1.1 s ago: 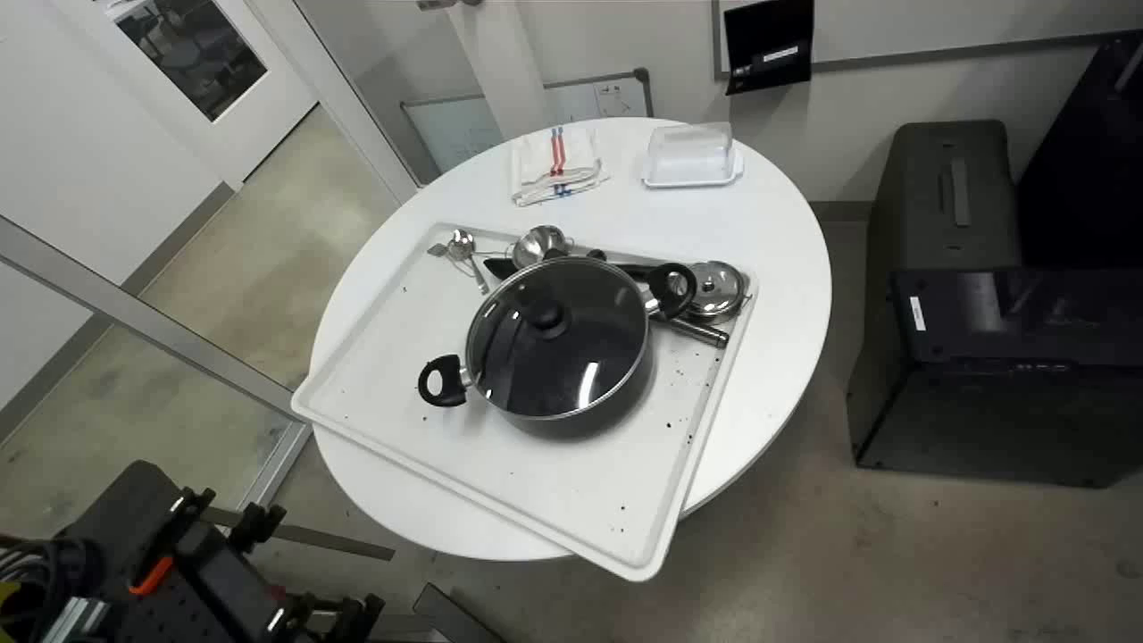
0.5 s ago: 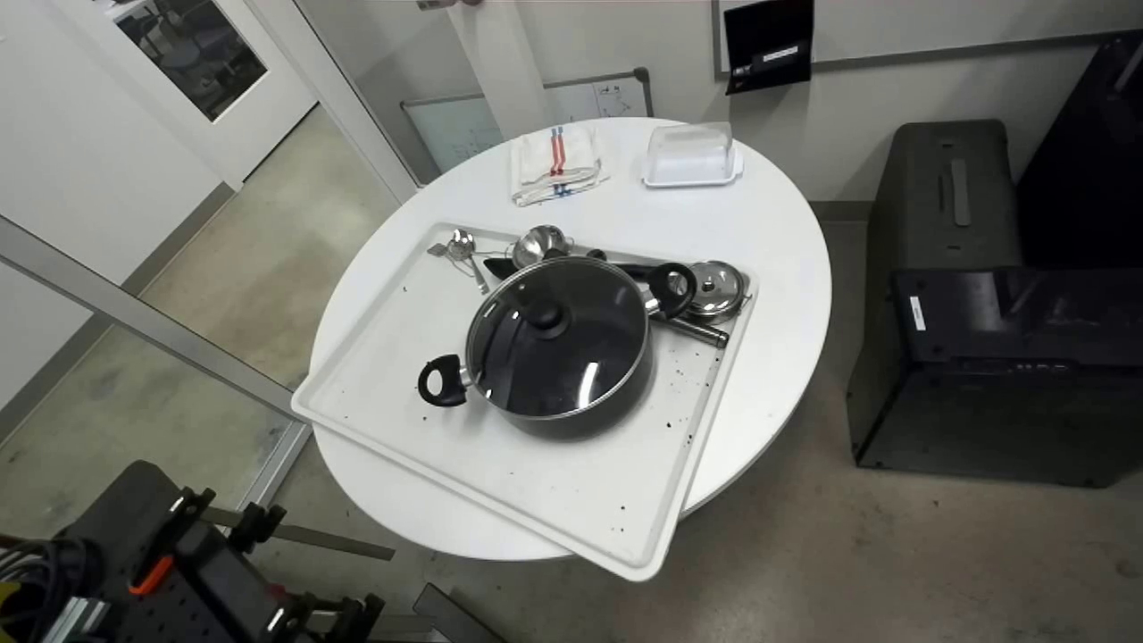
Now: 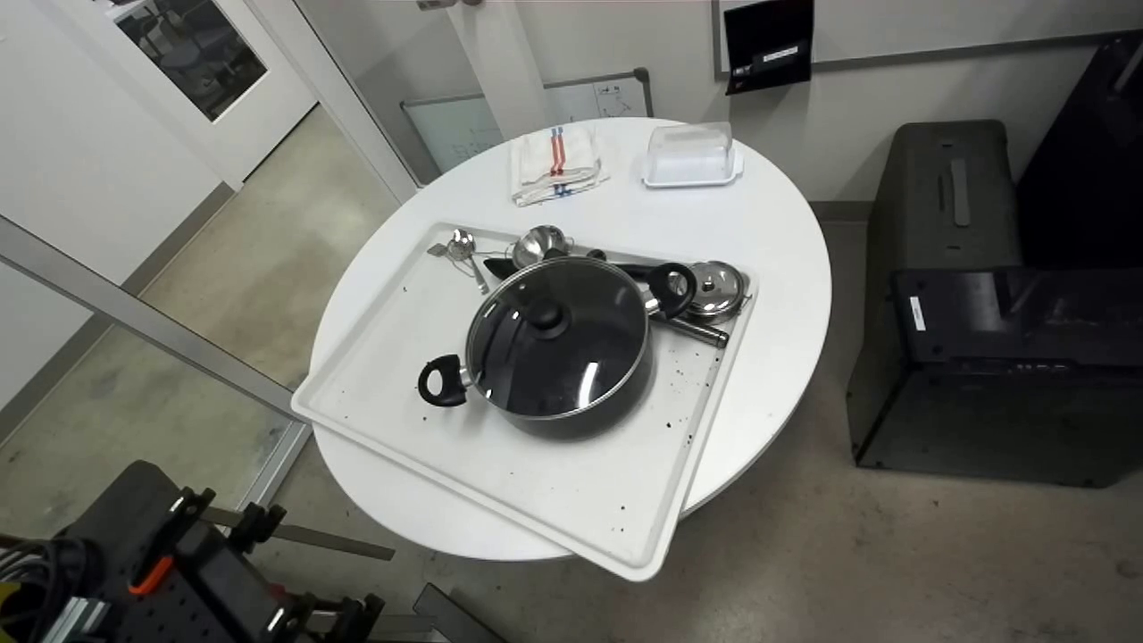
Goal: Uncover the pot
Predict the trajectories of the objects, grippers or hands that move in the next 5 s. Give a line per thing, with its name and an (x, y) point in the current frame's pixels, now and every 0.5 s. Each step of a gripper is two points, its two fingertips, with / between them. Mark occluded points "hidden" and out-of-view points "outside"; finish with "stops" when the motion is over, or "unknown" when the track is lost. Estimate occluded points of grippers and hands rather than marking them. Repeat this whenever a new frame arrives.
gripper: outside outside (188, 302)/(145, 268) (372, 300)/(301, 287) (466, 291)/(394, 286) (524, 292)/(456, 289) (550, 294)/(485, 293) (570, 311)/(508, 310) (582, 319)/(521, 318) (568, 325)/(531, 324) (565, 325)/(532, 325)

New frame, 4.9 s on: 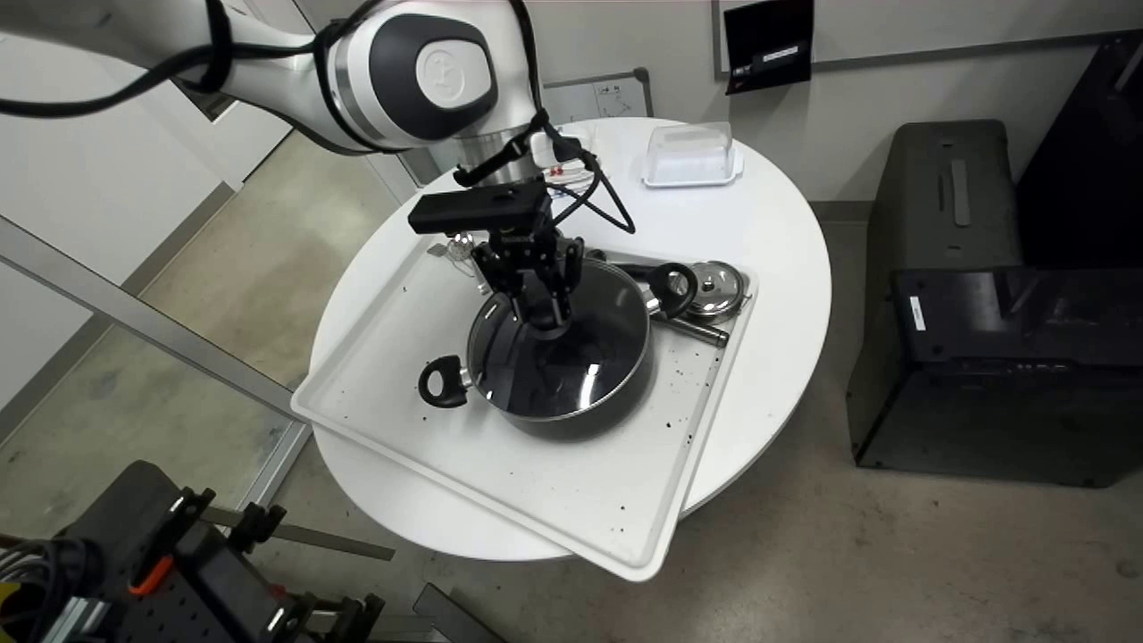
glass pot lid with black knob: (559, 338) (557, 336) (545, 320) (514, 318) (464, 327) (422, 337) (396, 346) (369, 356) (369, 362) (389, 369) (411, 375)
gripper: (565, 325)/(532, 325) (565, 324)/(532, 324) (556, 303)/(521, 304) (525, 294)/(489, 298) (468, 300)/(436, 312) (411, 307)/(384, 325) (369, 317)/(344, 336) (357, 328)/(331, 348) (368, 337)/(343, 355) (387, 342)/(362, 360) (419, 353)/(394, 370)

